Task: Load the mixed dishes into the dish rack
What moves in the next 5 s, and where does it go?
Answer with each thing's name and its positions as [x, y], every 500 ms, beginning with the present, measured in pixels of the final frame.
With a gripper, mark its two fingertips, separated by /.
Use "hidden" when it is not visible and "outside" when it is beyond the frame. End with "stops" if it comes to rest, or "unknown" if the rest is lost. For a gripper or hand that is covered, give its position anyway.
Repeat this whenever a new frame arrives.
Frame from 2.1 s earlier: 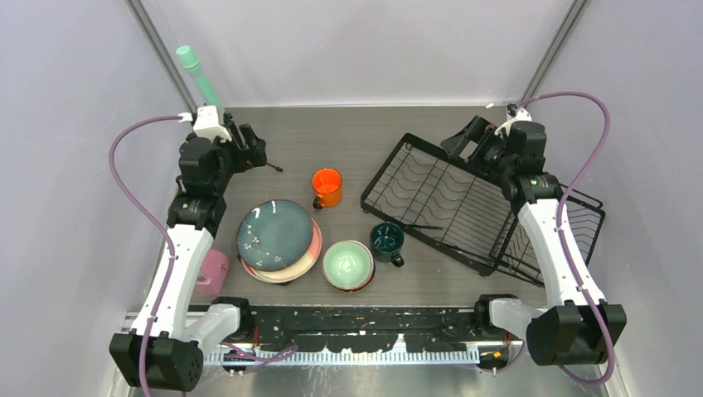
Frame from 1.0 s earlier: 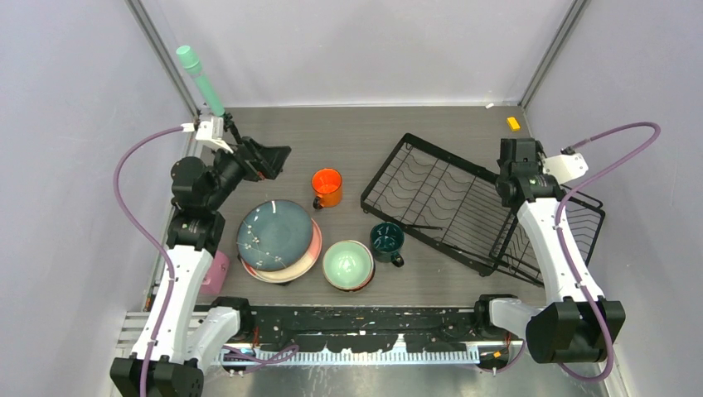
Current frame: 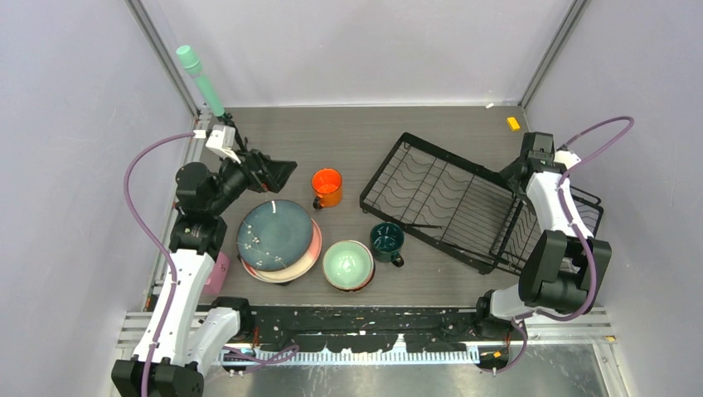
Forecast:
black wire dish rack: [480, 206] [468, 181] [466, 171] [465, 160] stops
left gripper: [297, 163]/[278, 192] [298, 164]/[278, 193] [303, 163]/[282, 188] [308, 161]/[287, 183] [311, 165]/[292, 187] [314, 168]/[297, 191] [315, 170]/[300, 193] [315, 169]/[305, 186] [315, 169]/[310, 179] [316, 177]/[311, 186] [318, 184]/[309, 191]
right gripper: [501, 174]/[511, 186] [488, 144]/[498, 154] [453, 130]/[471, 140] [418, 117]/[444, 127] [396, 149]/[418, 157] [372, 181]/[391, 188] [364, 201]/[382, 205] [366, 185]/[386, 181] [369, 171]/[389, 170] [372, 167]/[392, 168] [374, 167]/[393, 168]

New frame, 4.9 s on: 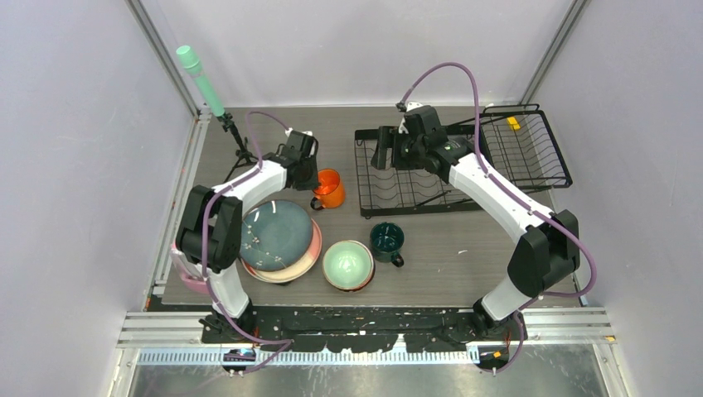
orange mug: [327, 189] [326, 192] [333, 182] [343, 160] [346, 147] [345, 146] [347, 151] [344, 146] [344, 146] [348, 150] [350, 151]
left gripper: [319, 181]/[310, 189] [318, 190]/[307, 197] [323, 181]/[310, 190] [331, 159]/[321, 170] [333, 146]/[325, 157] [331, 144]/[323, 156] [332, 148]/[325, 160] [330, 144]/[322, 157] [331, 145]/[323, 157] [334, 148]/[326, 160] [336, 149]/[328, 160]
right gripper: [375, 167]/[394, 168] [372, 167]/[391, 168] [375, 149]/[394, 162] [373, 140]/[389, 155] [374, 141]/[388, 151] [363, 158]/[379, 155] [354, 165]/[370, 149] [350, 156]/[366, 141] [348, 148]/[365, 138] [348, 151]/[366, 137] [349, 156]/[368, 139]

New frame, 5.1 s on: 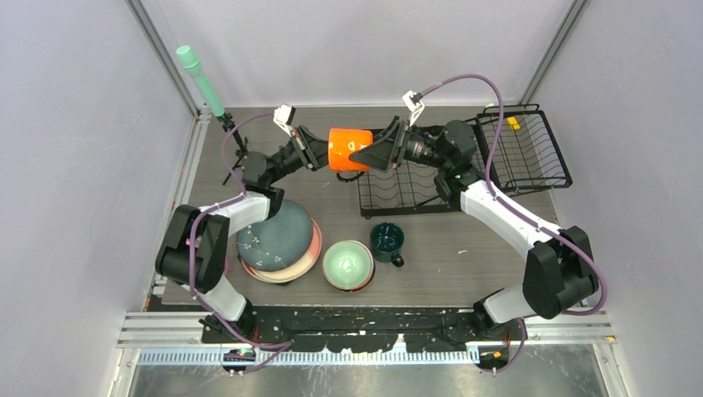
orange mug: [350, 151] [348, 150] [347, 150] [347, 150] [348, 150] [355, 152] [376, 157] [395, 162] [414, 169] [421, 172] [424, 171]
left gripper: [336, 149]/[328, 160] [335, 148]/[327, 160] [333, 148]/[325, 159] [333, 148]/[325, 159] [333, 148]/[326, 159] [335, 151]/[325, 162] [339, 159]/[323, 169] [345, 168]/[331, 178] [354, 177]/[352, 188] [356, 182]/[356, 194] [356, 187]/[355, 198]
right gripper: [349, 157]/[368, 139] [358, 150]/[371, 139] [354, 157]/[369, 142] [348, 156]/[366, 138] [349, 154]/[366, 139] [355, 154]/[372, 144] [370, 154]/[387, 158] [386, 157]/[404, 167] [403, 165]/[424, 171] [409, 167]/[430, 172] [411, 166]/[434, 171]

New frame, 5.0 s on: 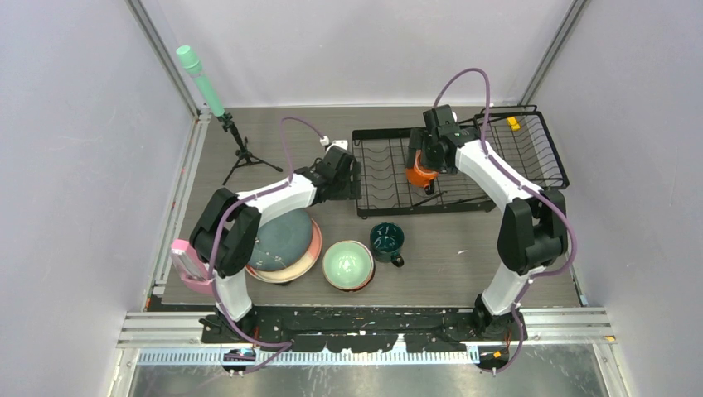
orange mug: [423, 172] [436, 162] [437, 162] [437, 161] [436, 159] [436, 158] [434, 159] [433, 160] [440, 155] [447, 151] [448, 150]
left gripper: [357, 186]/[356, 197] [348, 198]/[346, 210] [349, 200]/[346, 213] [352, 196]/[347, 213] [354, 192]/[349, 213] [355, 191]/[349, 213] [351, 187]/[346, 209] [347, 184]/[344, 205] [347, 185]/[343, 206] [346, 185]/[343, 206] [352, 191]/[348, 209]
right gripper: [410, 167]/[433, 172] [421, 153]/[446, 158] [422, 151]/[449, 157] [421, 150]/[449, 155] [421, 148]/[449, 152] [421, 147]/[449, 151] [406, 153]/[431, 155] [393, 159]/[414, 158] [404, 154]/[424, 153] [414, 147]/[433, 148] [407, 148]/[427, 151]

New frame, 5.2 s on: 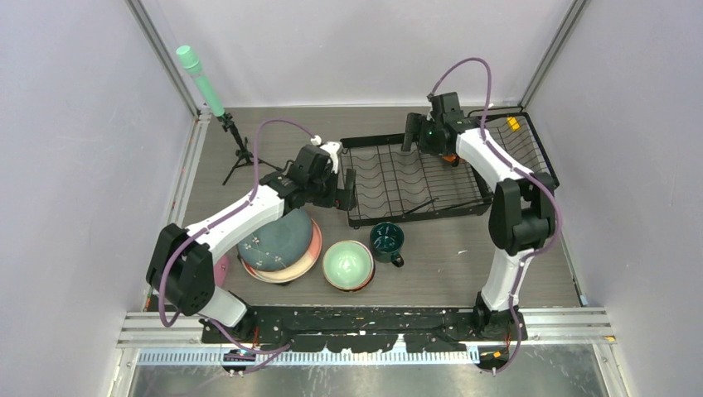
dark teal mug: [387, 242] [387, 242] [387, 242] [387, 242] [387, 242] [387, 242] [388, 245] [388, 248] [392, 248] [388, 236] [381, 222]
left gripper: [355, 193]/[349, 209] [370, 208]/[358, 225] [391, 223]/[373, 240] [390, 228]/[375, 243] [387, 231]/[374, 243] [384, 233]/[372, 242] [381, 235]/[372, 240] [381, 235]/[372, 240] [385, 235]/[376, 240] [378, 227]/[368, 233] [369, 218]/[358, 224]
right gripper: [404, 149]/[425, 152] [405, 164]/[430, 175] [413, 153]/[436, 168] [419, 151]/[442, 168] [418, 152]/[441, 168] [416, 152]/[438, 169] [413, 155]/[436, 170] [410, 156]/[434, 170] [409, 156]/[433, 170] [411, 152]/[434, 168] [407, 144]/[431, 164]

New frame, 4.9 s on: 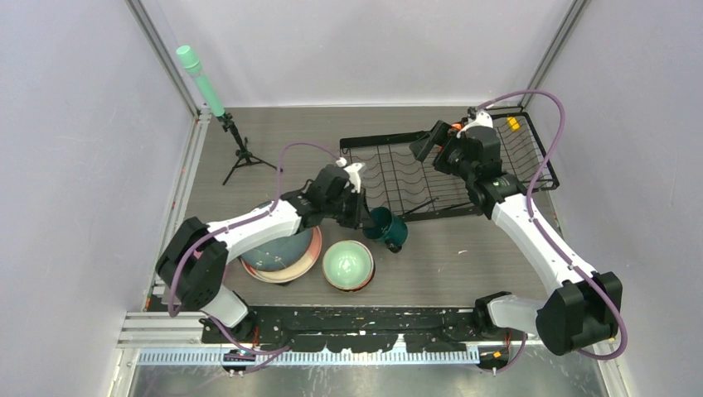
dark teal mug: [386, 228] [374, 207] [363, 185] [357, 164] [355, 152] [353, 150] stops
left gripper: [372, 222]/[362, 228] [361, 202]/[350, 210] [349, 181]/[339, 190] [342, 160]/[333, 169] [340, 148]/[332, 158] [337, 145]/[330, 156] stops
right gripper: [412, 149]/[435, 167] [399, 140]/[425, 161] [388, 135]/[417, 157] [381, 135]/[404, 154] [378, 134]/[395, 152] [372, 134]/[388, 149] [359, 137]/[376, 146] [351, 140]/[369, 145] stops

